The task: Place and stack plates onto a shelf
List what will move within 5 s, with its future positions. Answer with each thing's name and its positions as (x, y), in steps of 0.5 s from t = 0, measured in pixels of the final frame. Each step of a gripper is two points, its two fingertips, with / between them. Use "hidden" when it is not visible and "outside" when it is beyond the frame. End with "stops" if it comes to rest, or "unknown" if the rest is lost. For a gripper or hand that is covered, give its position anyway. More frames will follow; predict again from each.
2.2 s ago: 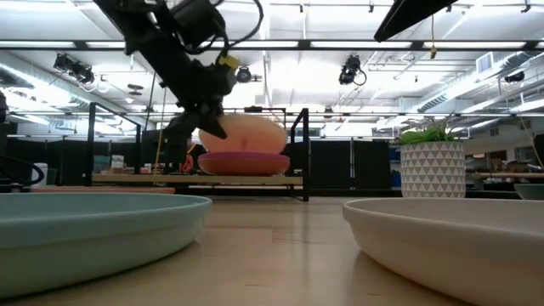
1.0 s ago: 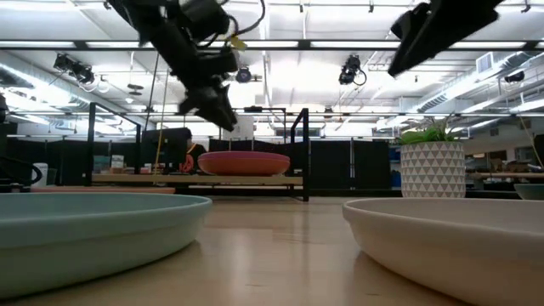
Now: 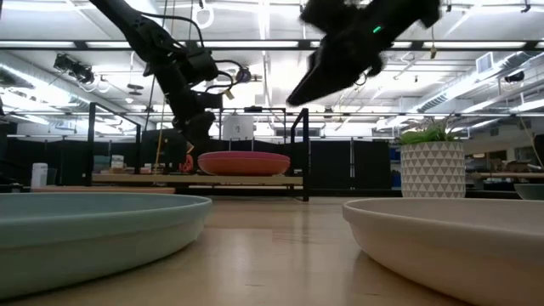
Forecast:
robot's left gripper: (205, 153)/(209, 154) (205, 154)/(208, 155) (204, 148)/(208, 149) (207, 139)/(210, 140) (203, 141)/(206, 142) (204, 125)/(206, 125) (192, 119)/(195, 120) (207, 141)/(210, 139) (212, 138)/(215, 135) stops
robot's right gripper: (290, 105)/(288, 104) (249, 136)/(251, 133) (252, 153)/(254, 148) (247, 133)/(249, 129) (258, 144)/(260, 142) (236, 114)/(238, 108) (239, 143)/(240, 138) (253, 161)/(253, 157) (253, 167)/(253, 162) (247, 155)/(247, 151) (249, 127)/(248, 125)

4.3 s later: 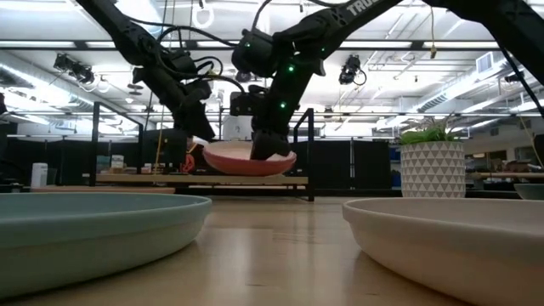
peach plate: (249, 154) hidden hidden (249, 144) hidden (264, 140) (266, 145) (266, 150) stops
magenta plate: (249, 157) (252, 158) (255, 159) (250, 149) (252, 148) (257, 153) (258, 152) (260, 156) stops
robot's left gripper: (211, 140)/(214, 136) (214, 140)/(216, 136) (216, 150)/(220, 149) (226, 165)/(230, 165) (227, 167)/(230, 168) stops
robot's right gripper: (251, 166)/(251, 161) (249, 147)/(249, 143) (260, 135)/(259, 135) (260, 132)/(259, 132) (260, 129)/(260, 128) (273, 145)/(272, 144) (273, 144)/(272, 141) (277, 136)/(276, 134) (284, 141)/(279, 134) (286, 143)/(279, 135) (284, 146)/(280, 141)

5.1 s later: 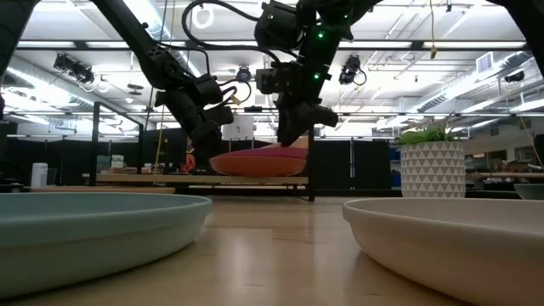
peach plate: (266, 151) (264, 136) (262, 122) (264, 96) (268, 64) (272, 32) (243, 58) (207, 99) (191, 118) (175, 137) (164, 153)
robot's left gripper: (230, 169)/(230, 167) (229, 165)/(229, 164) (225, 112)/(224, 112) (229, 76)/(225, 83) (240, 43)/(235, 54) (245, 17)/(241, 24) (240, 25)/(238, 28) (197, 92)/(197, 94) (183, 126)/(183, 130) (170, 137)/(169, 140) (155, 147)/(153, 150)
robot's right gripper: (283, 146)/(280, 143) (282, 146)/(281, 145) (275, 127)/(274, 126) (296, 66)/(296, 66) (309, 12)/(308, 13) outside outside outside outside outside outside

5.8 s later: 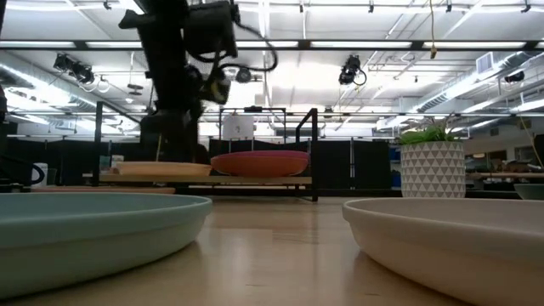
terracotta plate: (103, 196) (103, 196) (103, 196) (103, 196) (103, 196) (103, 196) (103, 196) (107, 194) (117, 188) (127, 183) (145, 153)
robot's left gripper: (195, 151)/(191, 160) (241, 152)/(235, 162) (247, 156)/(243, 168) (242, 154)/(239, 164) (189, 153)/(184, 161) (177, 155)/(173, 163) (177, 156)/(172, 163) (153, 173)/(152, 174) (140, 195)/(138, 200) (132, 199)/(131, 199) (158, 97)/(158, 97)

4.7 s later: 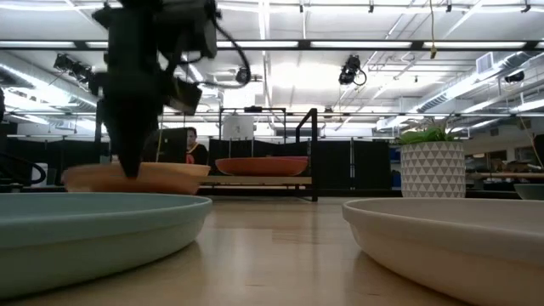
peach plate: (162, 169) (162, 169) (162, 169) (162, 169) (162, 169) (162, 169) (157, 169) (152, 169) stops
magenta plate: (262, 164) (262, 164) (262, 164) (262, 164) (262, 164) (262, 164) (255, 164) (249, 164) stops
red-orange plate: (262, 167) (262, 167) (262, 167) (262, 167) (262, 167) (262, 167) (255, 167) (248, 167) stops
terracotta plate: (131, 180) (155, 135) (164, 130) (161, 151) (160, 163) (160, 163) (156, 164) (151, 165) stops
wooden shelf with black frame: (206, 166) (206, 166) (206, 166) (206, 166) (206, 166) (206, 166) (198, 166) (190, 166) (185, 166) stops
robot's left gripper: (130, 177)/(130, 177) (164, 84)/(164, 84) (159, 142)/(159, 142) (167, 150)/(167, 152) (178, 135)/(173, 133) (154, 151)/(157, 155) (145, 159)/(149, 163) (139, 154)/(136, 158) (120, 163)/(117, 165) (165, 138)/(162, 137) (116, 120)/(109, 115)
robot's right gripper: outside outside outside outside (379, 7)/(367, 21) (387, 52)/(376, 64) (386, 55)/(376, 69) (377, 45)/(366, 59) (376, 48)/(365, 60) (421, 81)/(405, 94) (403, 133)/(392, 138)

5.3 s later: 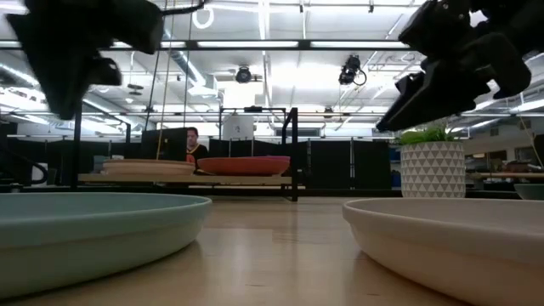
pale teal plate: (89, 240) (89, 240) (89, 240) (97, 232) (131, 180) (165, 128) (160, 143) (152, 156) (149, 162) stops
robot's left gripper: (66, 118)/(59, 112) (78, 170)/(72, 167) (92, 199)/(78, 199) (108, 201)/(107, 201) (154, 134)/(154, 134) (161, 124)/(161, 124) (150, 135)/(150, 135) (143, 146)/(144, 147) (179, 134)/(182, 131) (217, 119)/(215, 116) (219, 117)/(215, 114)
robot's right gripper: (388, 129)/(379, 130) (372, 125)/(359, 125) (372, 124)/(359, 126) (372, 122)/(360, 125) (371, 123)/(359, 126) (367, 120)/(356, 124) (363, 114)/(353, 119) (364, 114)/(353, 118) (380, 123)/(367, 129) (477, 153)/(453, 156) outside/(516, 184)

